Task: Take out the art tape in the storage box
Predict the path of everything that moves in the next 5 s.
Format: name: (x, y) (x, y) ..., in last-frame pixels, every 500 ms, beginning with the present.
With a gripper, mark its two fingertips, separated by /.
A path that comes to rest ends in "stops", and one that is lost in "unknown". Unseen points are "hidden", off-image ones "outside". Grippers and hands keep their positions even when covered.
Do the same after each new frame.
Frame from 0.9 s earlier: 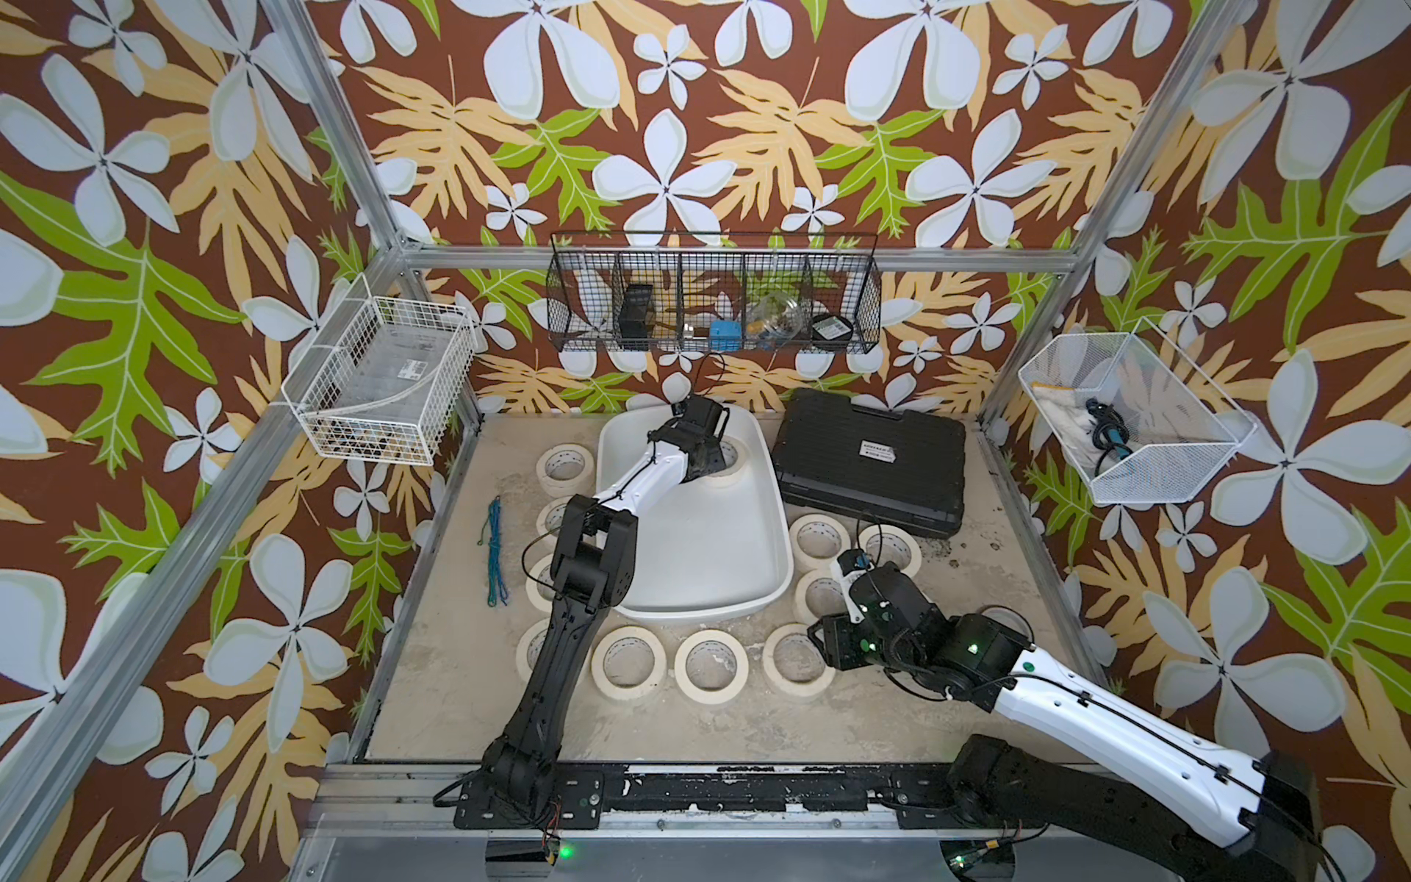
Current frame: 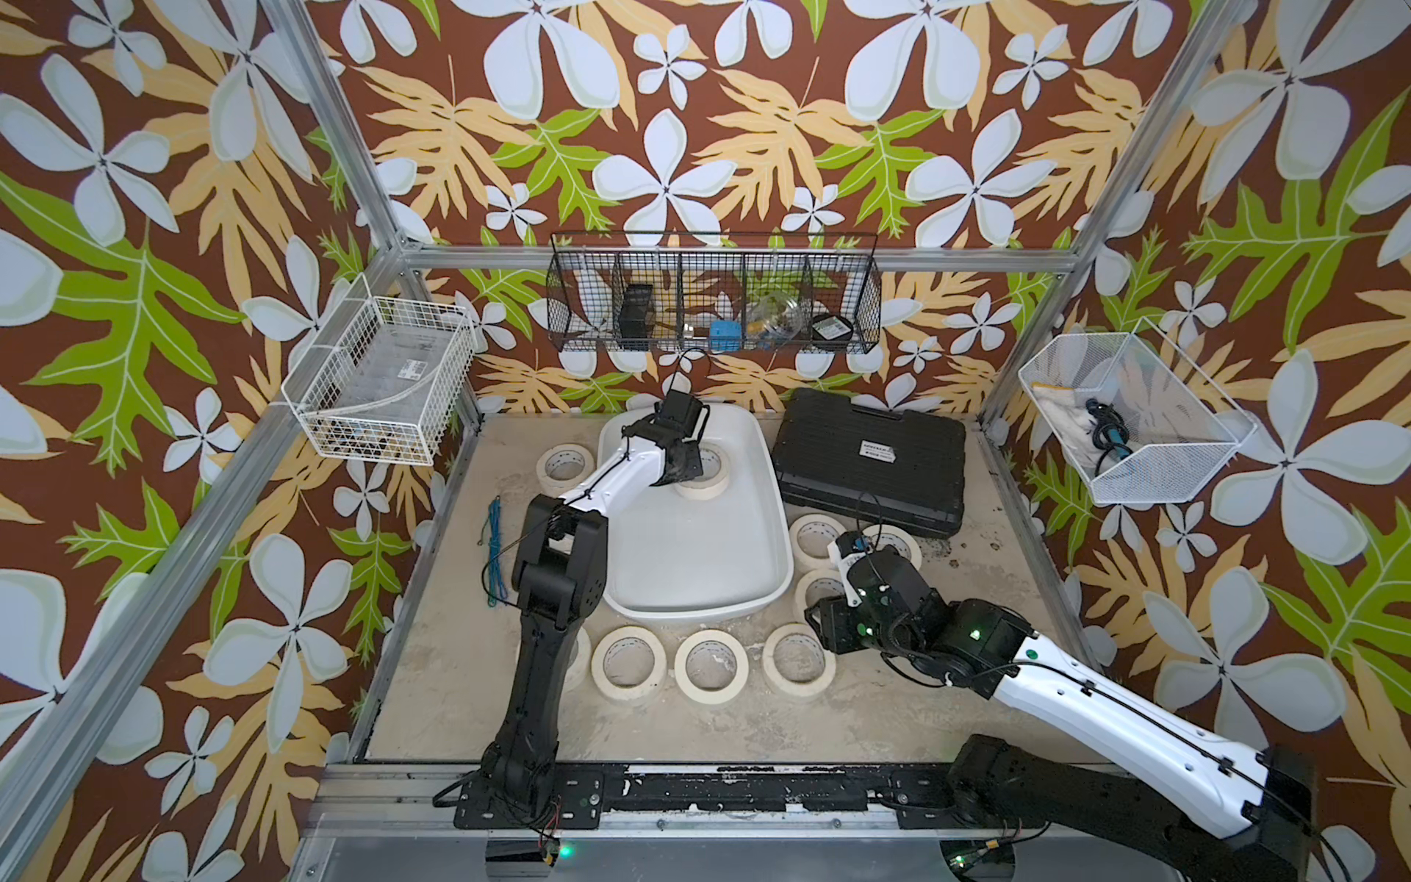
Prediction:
cream masking tape roll: (701, 470) (710, 529) (733, 589) (739, 602) (754, 600) (785, 593) (809, 599) (835, 619) (863, 640) (874, 654) (874, 651)
left gripper: (672, 483)/(690, 474) (686, 545)/(703, 536) (703, 599)/(722, 590) (711, 611)/(728, 600) (725, 609)/(743, 593) (758, 604)/(778, 576) (768, 607)/(789, 574) (761, 607)/(782, 574) (754, 608)/(773, 575) stops
right gripper: (825, 648)/(805, 613) (800, 602)/(783, 567) (775, 594)/(758, 564) (764, 600)/(748, 576) (780, 601)/(764, 580) (818, 605)/(799, 580) (843, 611)/(825, 589) (866, 628)/(850, 613) (893, 651)/(875, 639) (900, 669)/(883, 658) (898, 668)/(880, 656)

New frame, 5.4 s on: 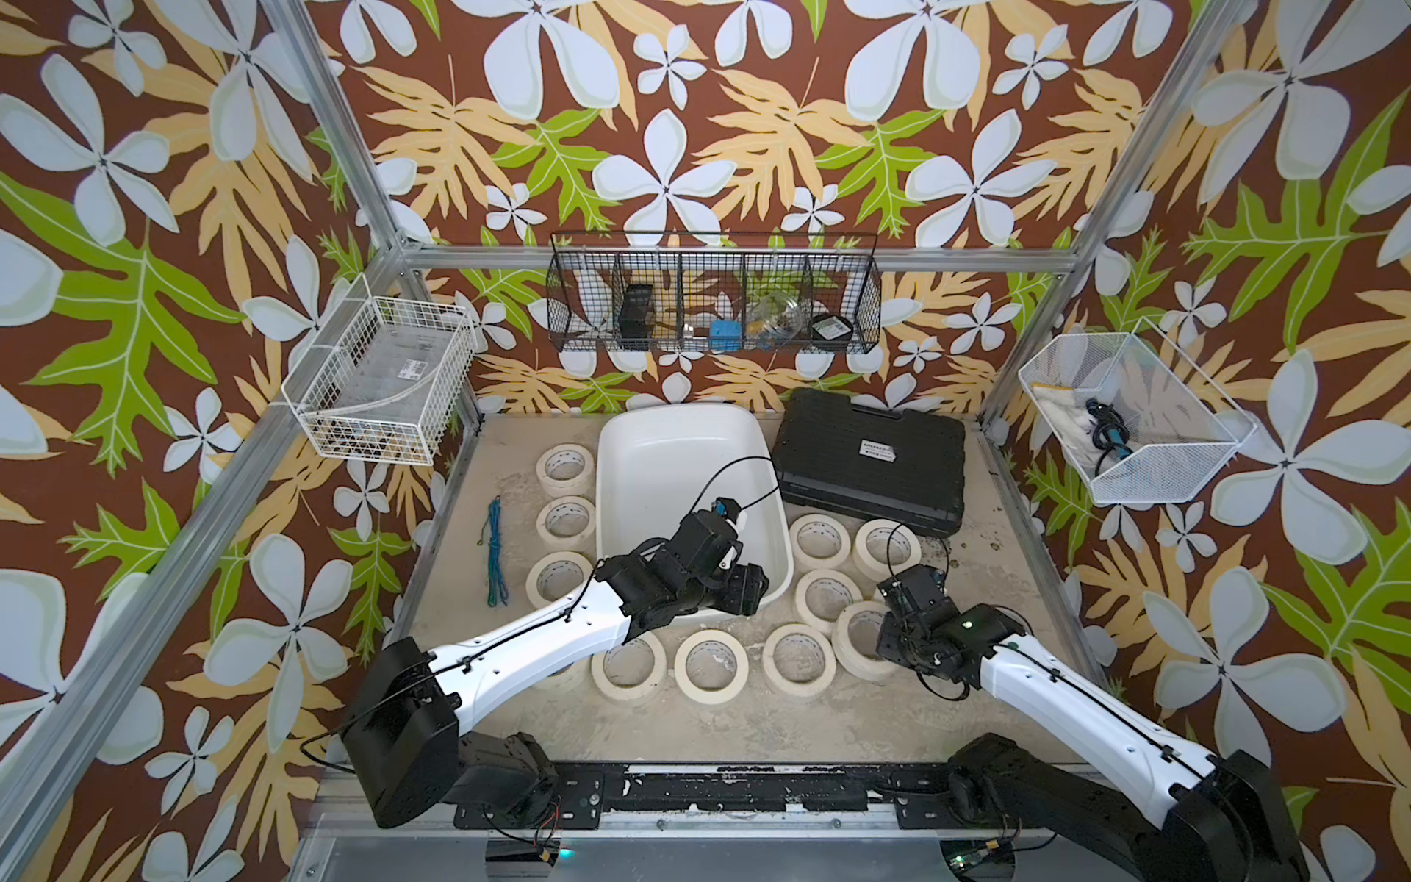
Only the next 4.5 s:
left gripper: (752, 613)/(769, 582) (753, 616)/(771, 584) (754, 617)/(772, 585) (750, 611)/(766, 579) (704, 573)/(707, 535) (624, 542)/(605, 502) (569, 576)/(540, 540) (591, 584)/(571, 540) stops
right gripper: (895, 659)/(878, 646) (903, 670)/(887, 657) (900, 677)/(884, 663) (895, 669)/(878, 651) (891, 619)/(883, 590) (890, 568)/(901, 527) (911, 564)/(928, 531) (906, 576)/(922, 538) (899, 569)/(914, 531) (893, 564)/(908, 525)

